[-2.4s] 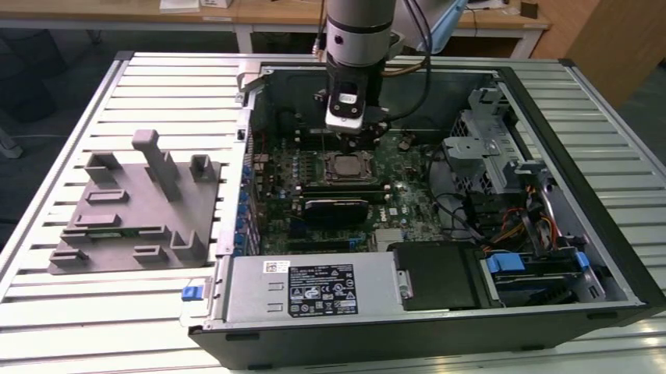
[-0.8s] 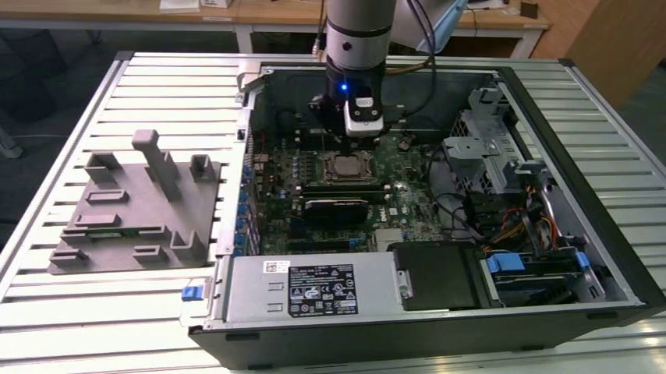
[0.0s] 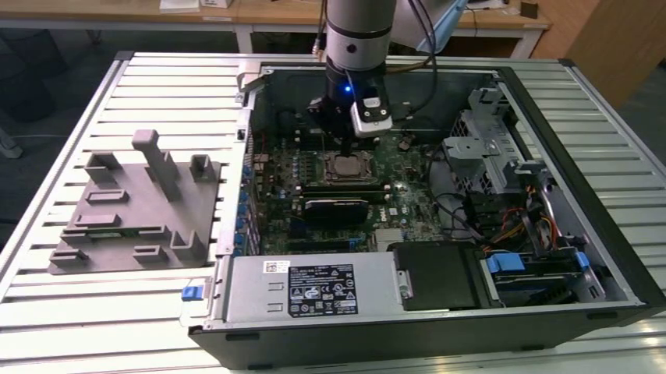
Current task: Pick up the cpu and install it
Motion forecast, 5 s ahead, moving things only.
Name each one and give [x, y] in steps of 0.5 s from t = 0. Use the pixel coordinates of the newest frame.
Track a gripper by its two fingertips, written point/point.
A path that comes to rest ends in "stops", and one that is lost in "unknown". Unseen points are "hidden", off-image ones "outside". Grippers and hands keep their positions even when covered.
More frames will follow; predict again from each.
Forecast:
gripper: [345, 158]/[345, 158] [345, 158]/[345, 158] [345, 158]/[344, 158] [345, 158]/[344, 158] [344, 158]/[344, 158] [341, 159]/[341, 159] [336, 159]/[335, 159] stops

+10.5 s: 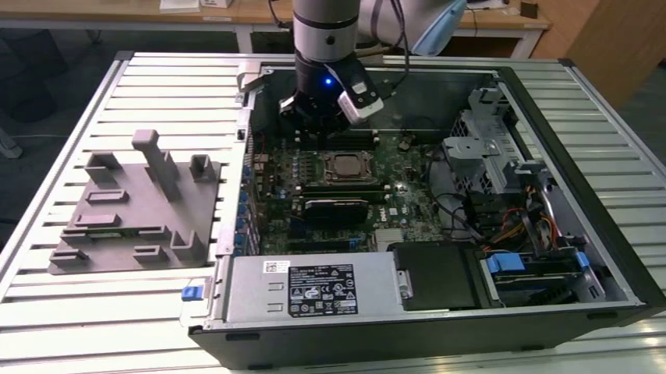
thin metal CPU socket lever: [323, 142] [323, 142] [323, 142] [323, 142] [323, 142] [323, 142] [324, 142] [328, 142] [336, 143] [342, 144] [342, 144]
gripper: [321, 151]/[321, 151] [318, 148]/[318, 148] [316, 144]/[316, 144] [316, 140]/[316, 140] [316, 136]/[315, 136] [316, 136]/[316, 136] [318, 136]/[318, 136] [321, 136]/[320, 136] [323, 136]/[323, 136] stops

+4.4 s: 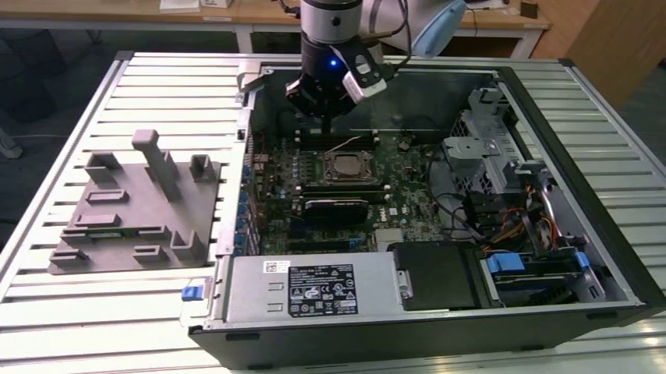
gripper: [325, 136]/[325, 136] [327, 136]/[326, 136] [327, 133]/[327, 133] [328, 134]/[328, 134] [330, 136]/[329, 136] [333, 137]/[333, 137] [338, 138]/[338, 138] [338, 140]/[338, 140] [341, 140]/[341, 140] stops

